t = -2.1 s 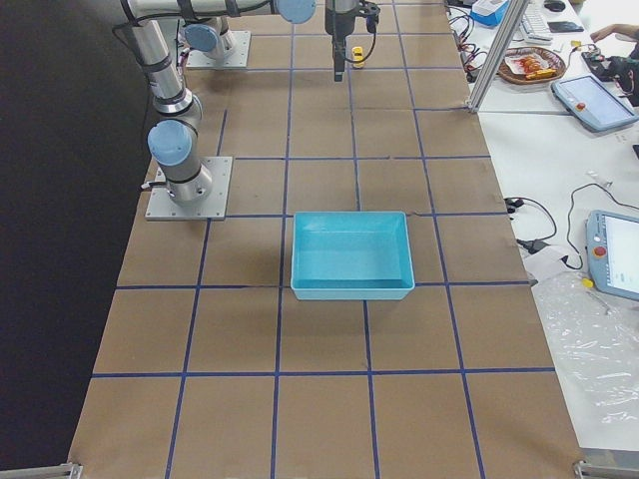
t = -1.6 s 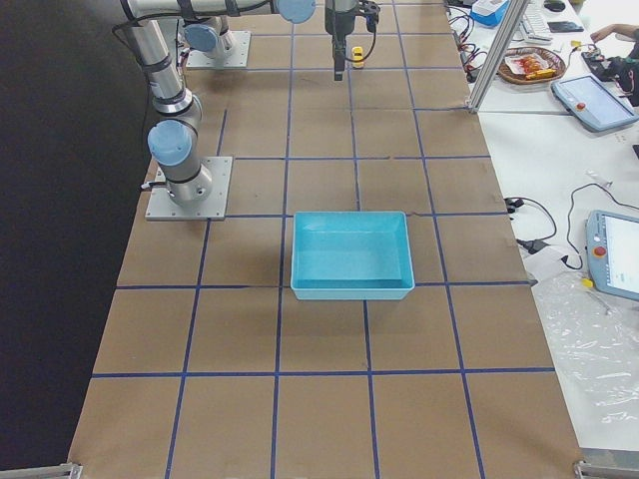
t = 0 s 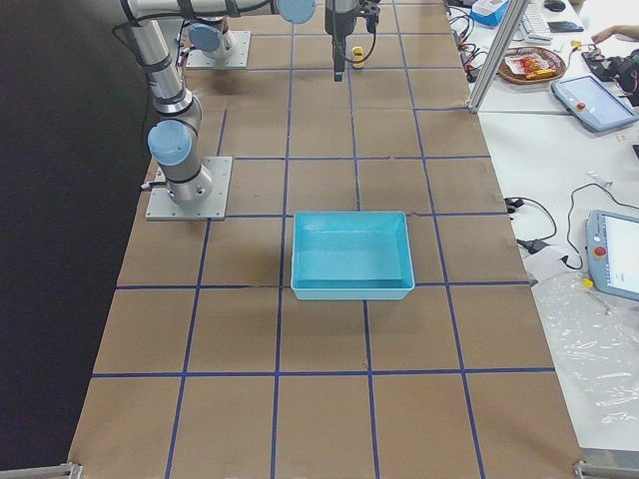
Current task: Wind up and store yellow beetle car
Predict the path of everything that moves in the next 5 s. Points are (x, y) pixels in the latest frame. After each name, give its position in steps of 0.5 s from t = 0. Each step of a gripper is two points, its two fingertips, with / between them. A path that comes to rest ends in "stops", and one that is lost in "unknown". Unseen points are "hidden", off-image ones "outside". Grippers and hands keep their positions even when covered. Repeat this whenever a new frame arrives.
robot's left gripper: (370, 22)/(355, 30) (367, 32)/(350, 37) (364, 39)/(346, 42) (370, 49)/(351, 51) (369, 56)/(350, 56) (364, 59)/(348, 59) stops

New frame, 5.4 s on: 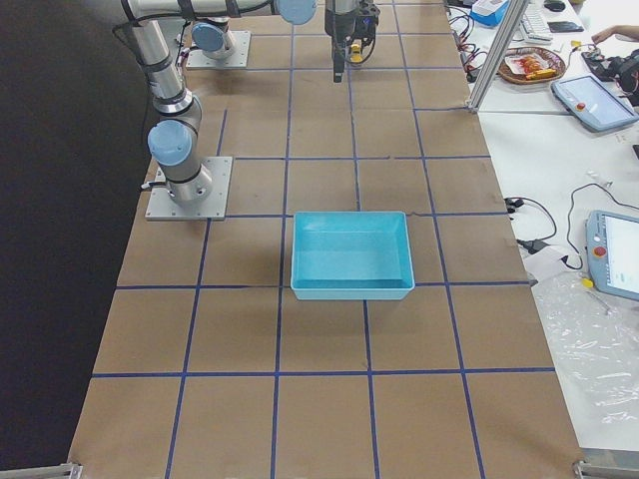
yellow beetle toy car: (356, 54) (356, 50) (356, 47) (356, 44) (355, 41) (355, 37) (354, 35) (353, 33) (353, 31) (353, 29) (354, 40)
robot's left gripper: (361, 58)/(351, 58) (360, 56)/(351, 55) (360, 54)/(351, 53) (360, 50)/(351, 49) (360, 46)/(350, 45) (359, 42)/(349, 42) (358, 41)/(349, 41) (358, 38)/(348, 38) (357, 36)/(348, 35) (356, 33)/(347, 33) (362, 28)/(344, 28)

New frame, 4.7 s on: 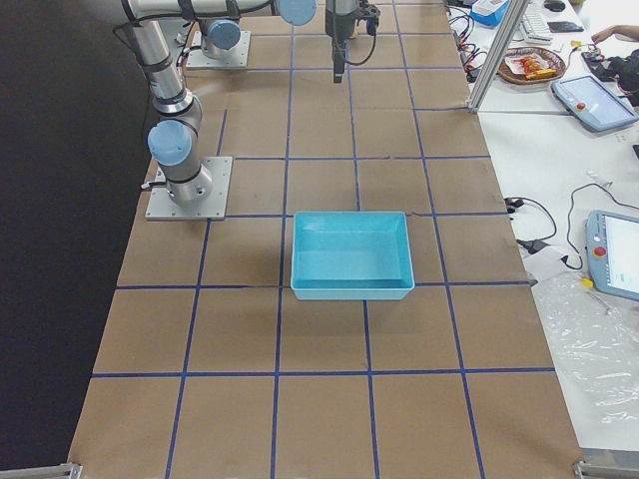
yellow beetle toy car: (352, 28) (355, 47) (367, 89) (386, 149) (404, 209) (425, 246) (434, 258) stops
robot's left gripper: (356, 33)/(346, 32) (363, 26)/(345, 26) (370, 21)/(352, 24) (375, 22)/(359, 29) (369, 28)/(361, 38) (356, 24)/(357, 35) (357, 14)/(361, 26) (354, 4)/(359, 16) outside/(352, 8) outside/(346, 3) outside
robot's right gripper: (338, 65)/(338, 84) (338, 65)/(338, 84) (338, 66)/(338, 84) (338, 66)/(338, 84) (338, 66)/(338, 84) (338, 66)/(338, 84) (338, 66)/(338, 84) (340, 67)/(340, 86) (349, 88)/(359, 107) (358, 119)/(379, 137) (379, 154)/(410, 165)

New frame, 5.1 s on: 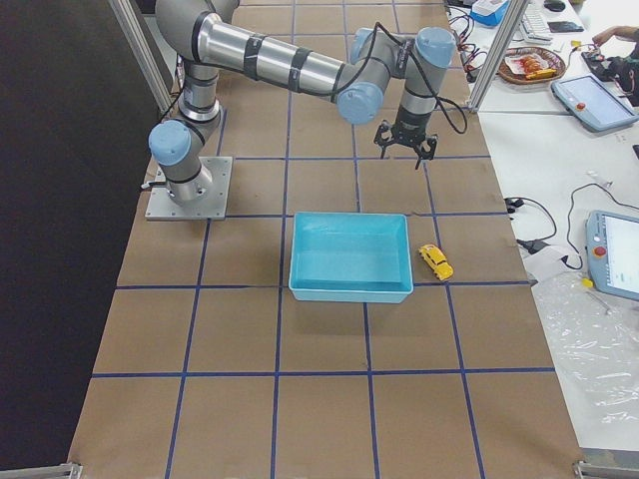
yellow beetle toy car: (436, 261) (436, 261) (436, 261) (436, 261) (436, 261) (436, 261) (441, 260) (450, 258) (458, 255) (445, 244) (424, 230)
robot's right gripper: (386, 162)/(418, 172) (407, 201)/(439, 203) (423, 227)/(450, 221) (433, 251)/(458, 241) (428, 260)/(452, 250) (417, 262)/(440, 252) (417, 264)/(438, 254) (422, 265)/(435, 259) (438, 260)/(452, 254) (437, 229)/(455, 228) (425, 204)/(443, 212)

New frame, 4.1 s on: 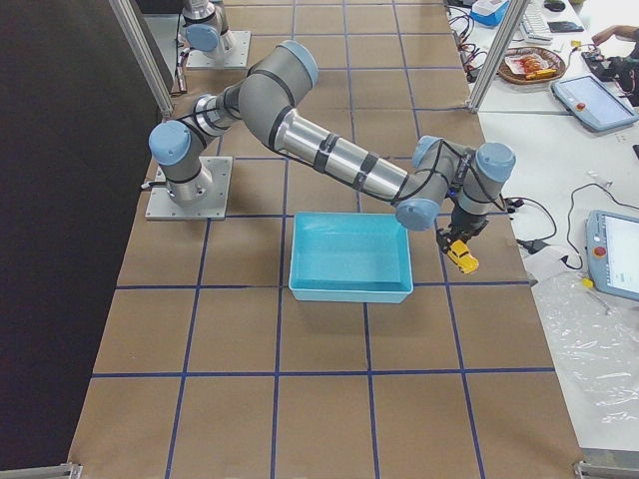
yellow beetle toy car: (460, 254) (440, 241) (419, 227) (398, 217) (375, 229) (352, 241) (350, 250) (350, 255) (348, 258) stops
robot's right gripper: (442, 256)/(456, 250) (433, 220)/(452, 221) (422, 202)/(439, 212) (402, 207)/(410, 223) (372, 212)/(374, 229) (357, 234)/(359, 250) (357, 243)/(359, 259) (357, 249)/(360, 264) (356, 251)/(358, 266) (356, 249)/(358, 267) (358, 243)/(362, 269)

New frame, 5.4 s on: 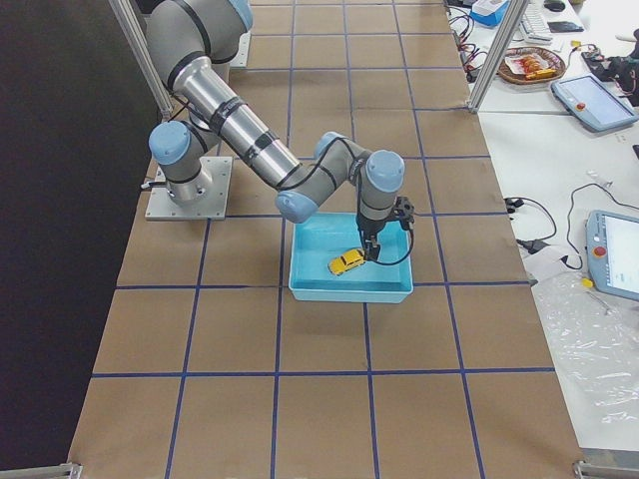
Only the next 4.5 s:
robot's right gripper: (360, 234)/(364, 261) (353, 201)/(358, 228) (362, 155)/(369, 179) (367, 100)/(374, 123) (359, 66)/(363, 88) (348, 50)/(350, 70) (336, 54)/(337, 74) (334, 62)/(334, 81) stops

